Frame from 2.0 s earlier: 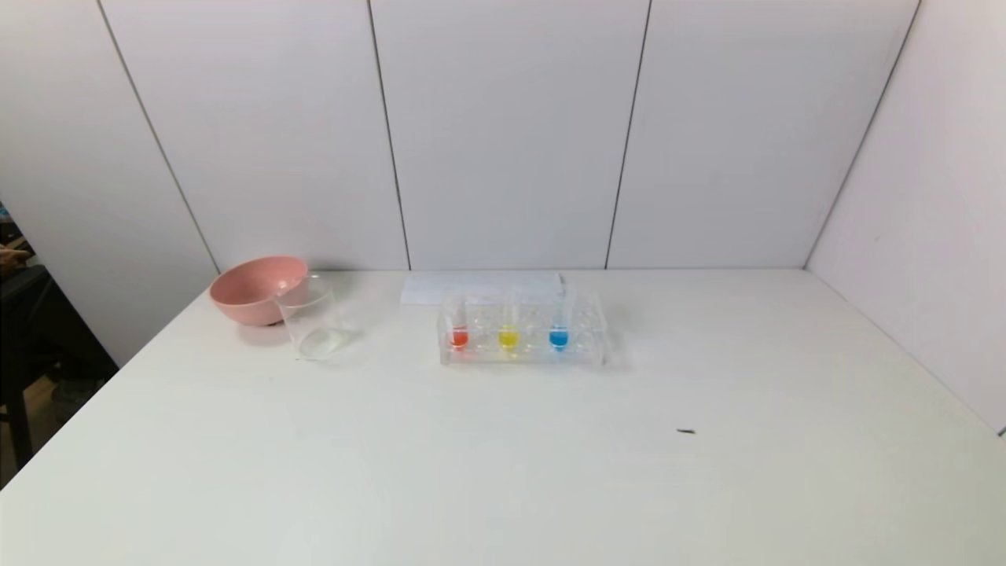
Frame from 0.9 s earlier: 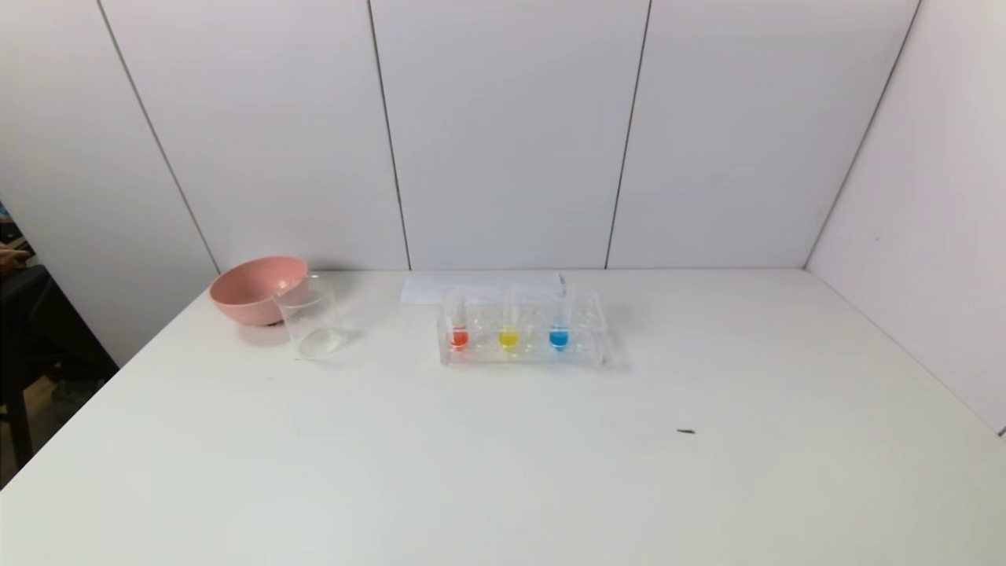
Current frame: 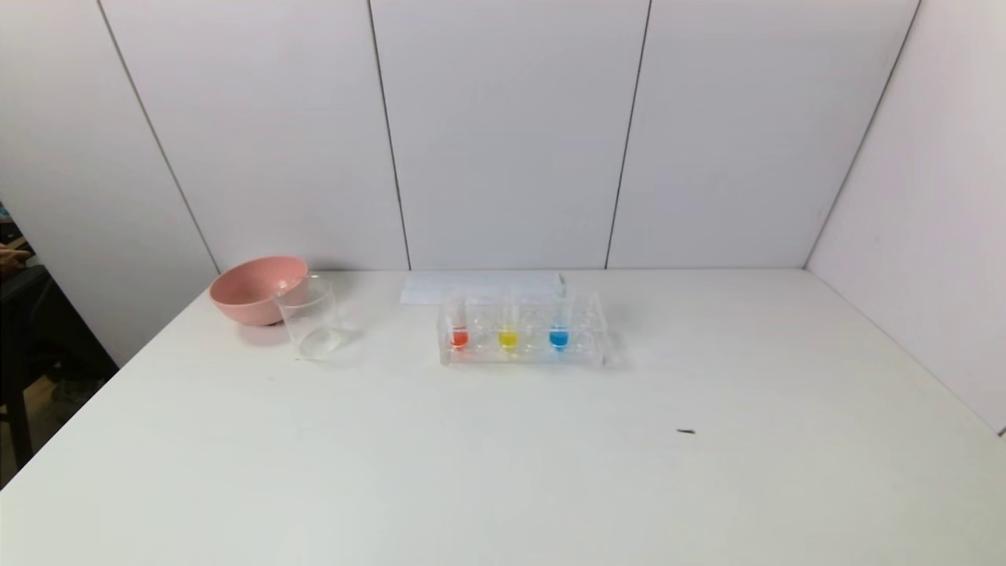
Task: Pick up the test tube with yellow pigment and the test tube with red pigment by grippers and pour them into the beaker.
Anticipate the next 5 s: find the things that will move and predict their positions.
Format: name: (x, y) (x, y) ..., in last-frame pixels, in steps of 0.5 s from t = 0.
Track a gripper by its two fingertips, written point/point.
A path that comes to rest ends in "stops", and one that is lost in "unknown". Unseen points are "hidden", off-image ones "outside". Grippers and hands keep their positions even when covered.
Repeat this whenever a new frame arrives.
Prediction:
robot's left gripper: outside outside outside outside outside outside/(36, 310) (75, 255)/(166, 265) (189, 259)/(267, 275) (256, 265)/(332, 280) (305, 265)/(375, 280) (326, 275)/(393, 289)

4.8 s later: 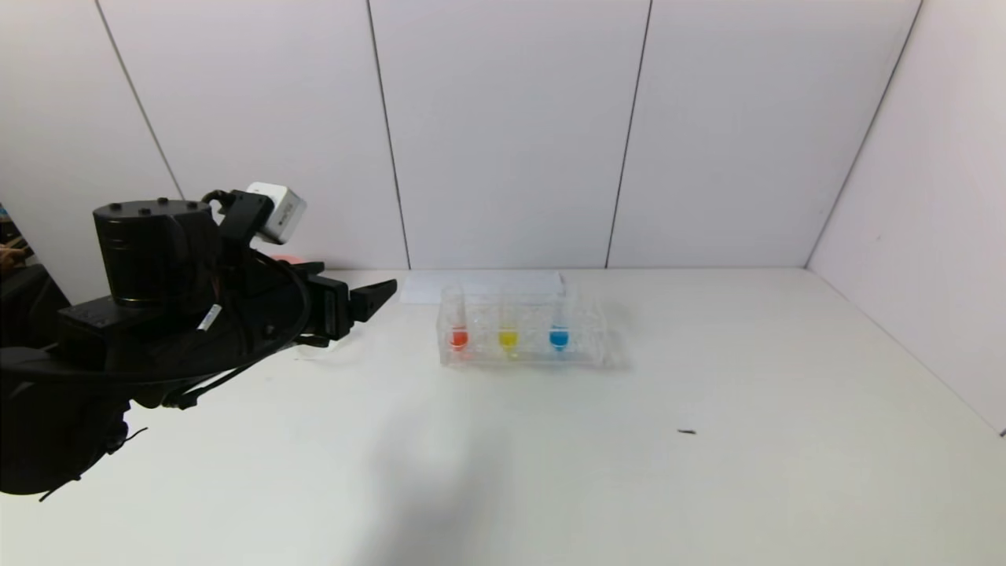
robot's left gripper: (322, 272)/(389, 286) (328, 273)/(395, 288) (339, 276)/(404, 293) (366, 280)/(428, 296) (392, 294)/(453, 312) (405, 293)/(467, 311) (413, 297)/(473, 315) (418, 296)/(476, 312) (420, 297)/(479, 313) (424, 297)/(478, 312) (444, 303)/(459, 307)

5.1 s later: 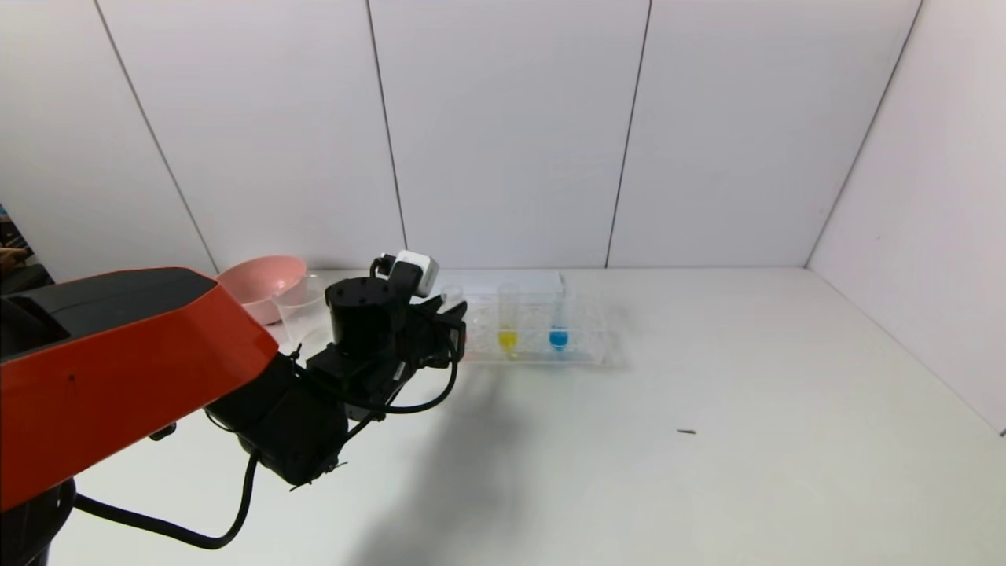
test tube with red pigment: (457, 321) (457, 320) (454, 308) (451, 296) (445, 283) (433, 268) (421, 253) (392, 239) (356, 226) (325, 217) (306, 218)
robot's left gripper: (445, 303)/(458, 307) (445, 302)/(458, 305) (444, 290)/(458, 293) (442, 275)/(456, 279) (440, 263)/(455, 267) (433, 252)/(448, 256) (416, 234)/(432, 238) (383, 217)/(400, 221) (342, 202)/(359, 205) (305, 197)/(322, 199) (280, 195)/(298, 197)

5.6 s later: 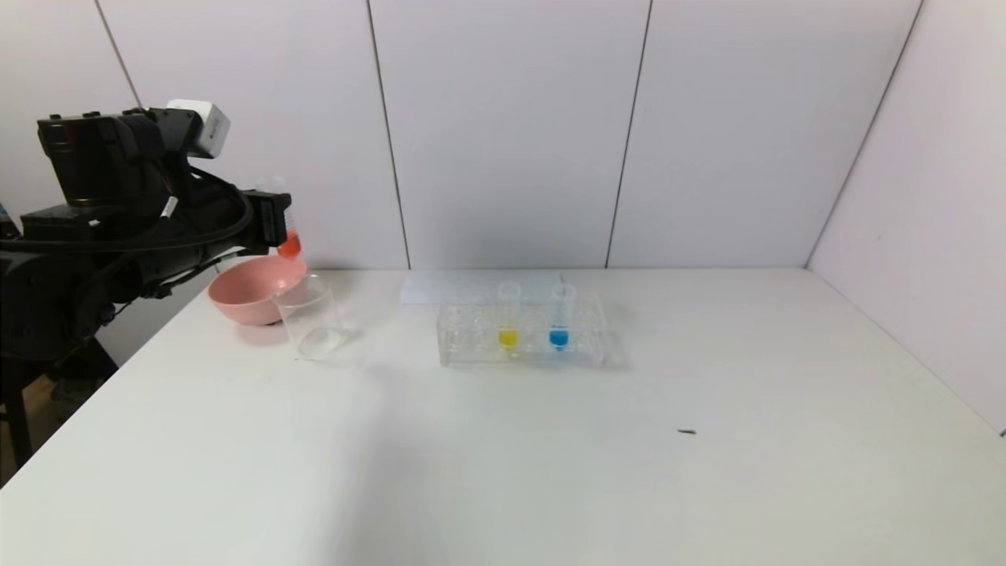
test tube with red pigment: (283, 219) (263, 219) (241, 225) (228, 233) (215, 242) (208, 250) (211, 253) (214, 256) stops
robot's left gripper: (265, 199)/(282, 200) (245, 199)/(263, 200) (223, 204)/(241, 205) (207, 213)/(225, 214) (197, 222)/(215, 223) (189, 231)/(206, 231) (193, 234)/(209, 235) (200, 240)/(216, 240) stops

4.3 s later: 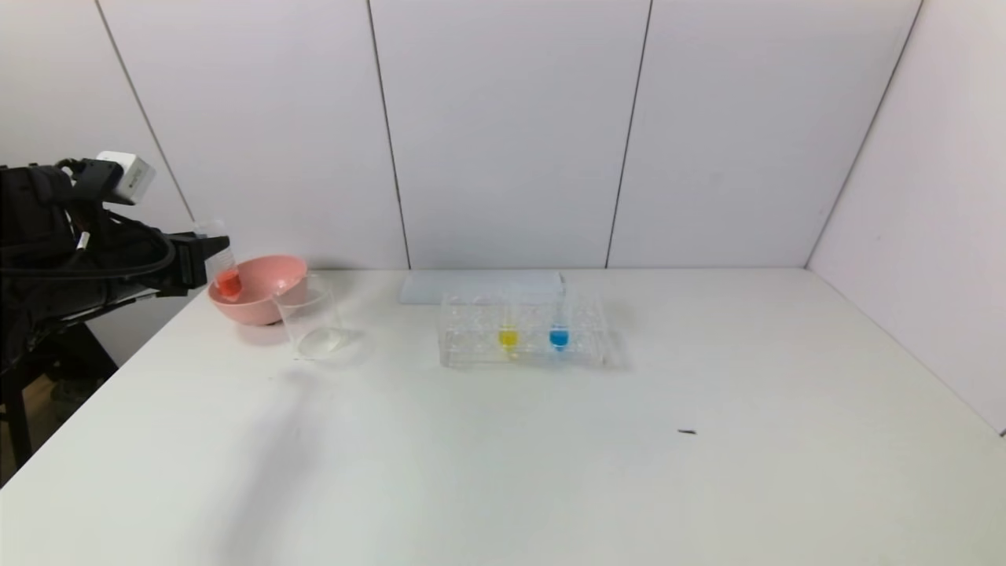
test tube with red pigment: (220, 261) (217, 263) (217, 263) (219, 264) (221, 266) (226, 268) (229, 270) (231, 270) stops
robot's left gripper: (206, 241)/(221, 243) (203, 244)/(219, 247) (203, 243)/(218, 246) (204, 244)/(220, 247) (211, 247)/(226, 251) (219, 249)/(234, 255) (221, 250)/(236, 257) (226, 251)/(240, 259) (228, 248)/(241, 257) (231, 256)/(243, 266) (234, 259)/(246, 270)

